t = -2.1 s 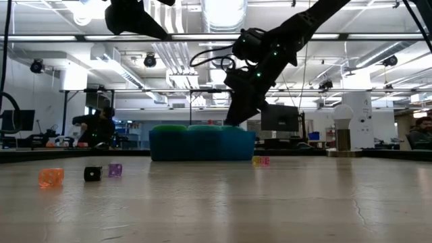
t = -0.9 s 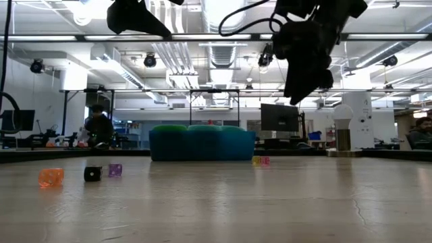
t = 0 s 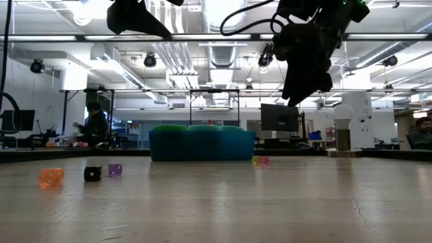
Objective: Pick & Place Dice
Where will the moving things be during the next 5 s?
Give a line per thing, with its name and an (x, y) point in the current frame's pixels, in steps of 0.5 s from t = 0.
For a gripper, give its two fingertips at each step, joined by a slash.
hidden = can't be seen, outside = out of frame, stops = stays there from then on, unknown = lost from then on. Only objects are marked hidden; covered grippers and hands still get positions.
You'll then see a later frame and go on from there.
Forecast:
pink die: (265, 161) (265, 161) (265, 161) (265, 161) (265, 161) (265, 161) (265, 161) (258, 141) (248, 111) hidden hidden
robot's right gripper: (285, 98)/(290, 105) (285, 98)/(291, 105) (286, 100)/(291, 107) (262, 126)/(271, 132) (256, 154)/(266, 157) (257, 160)/(266, 162) (261, 161)/(263, 161) (259, 145)/(261, 146) (233, 100)/(235, 102) (235, 112)/(237, 112) (235, 120)/(239, 122)

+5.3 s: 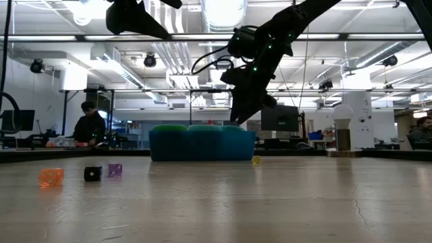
yellow die: (257, 161) (257, 161) (257, 161) (257, 161) (257, 161) (257, 161) (257, 161) (258, 154) (250, 130) (237, 110) (236, 117)
robot's right gripper: (233, 119)/(239, 121) (254, 105)/(259, 108) (260, 135)/(265, 136) (254, 139)/(261, 141) (254, 148)/(262, 149) (256, 159)/(264, 160) (260, 161)/(263, 162) (259, 160)/(261, 160) (250, 128)/(252, 129) (233, 99)/(235, 100) (235, 118)/(237, 118)

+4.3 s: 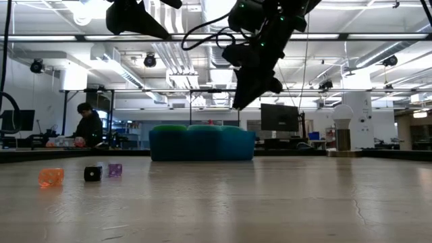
yellow die: (237, 107) (236, 114) (236, 120) (236, 120) hidden hidden hidden hidden hidden hidden hidden
robot's left gripper: (170, 36)/(181, 6) (170, 36)/(181, 6) (170, 36)/(181, 6) (170, 36)/(181, 6) (170, 36)/(181, 6) (170, 36)/(181, 6) (170, 36)/(181, 6) (170, 36)/(181, 5) (146, 53)/(135, 13) (120, 142)/(115, 131) (121, 159)/(123, 160)
robot's right gripper: (238, 107)/(239, 108) (234, 107)/(236, 107) (234, 120)/(237, 121) (232, 119)/(240, 122) (231, 119)/(241, 122) (236, 85)/(245, 90) (252, 22)/(256, 35) outside/(271, 2) outside outside outside

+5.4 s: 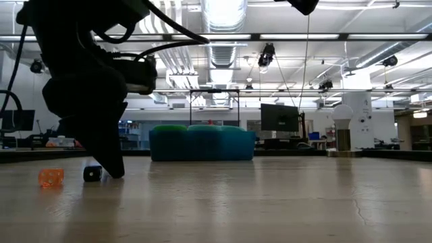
purple die: hidden hidden (115, 170) (143, 144) (181, 109) (204, 88) hidden hidden hidden hidden hidden
robot's left gripper: (116, 172)/(119, 179) (115, 172)/(118, 179) (117, 175)/(118, 177) (120, 171)/(121, 172) (185, 94)/(187, 92) (215, 97)/(218, 96) (228, 114)/(232, 112) (220, 120)/(232, 115) (217, 121)/(228, 119) (217, 126)/(227, 125) (215, 109)/(225, 106)

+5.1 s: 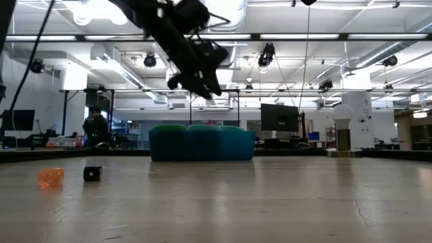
black die: (92, 173) (92, 173) (92, 173) (92, 173) (93, 173) (104, 161) (147, 105) (200, 69) (221, 104) (224, 116) hidden
robot's left gripper: (212, 100)/(221, 96) (178, 70)/(182, 62) (113, 99)/(102, 84) (95, 174)/(80, 176) (97, 179)/(84, 183) (95, 181)/(92, 182) (154, 96)/(154, 94) (198, 70)/(200, 69) (221, 105)/(223, 103) (224, 118)/(229, 116) (214, 125)/(224, 121)

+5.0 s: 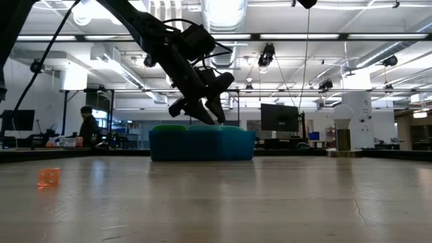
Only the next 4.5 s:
robot's left gripper: (214, 125)/(224, 121) (223, 110)/(232, 108) (212, 127)/(219, 127) (222, 111)/(230, 110) (207, 78)/(211, 74) (161, 28)/(153, 10) (96, 77)/(82, 61) (70, 145)/(51, 148) (44, 188)/(21, 196) (45, 189)/(27, 195)

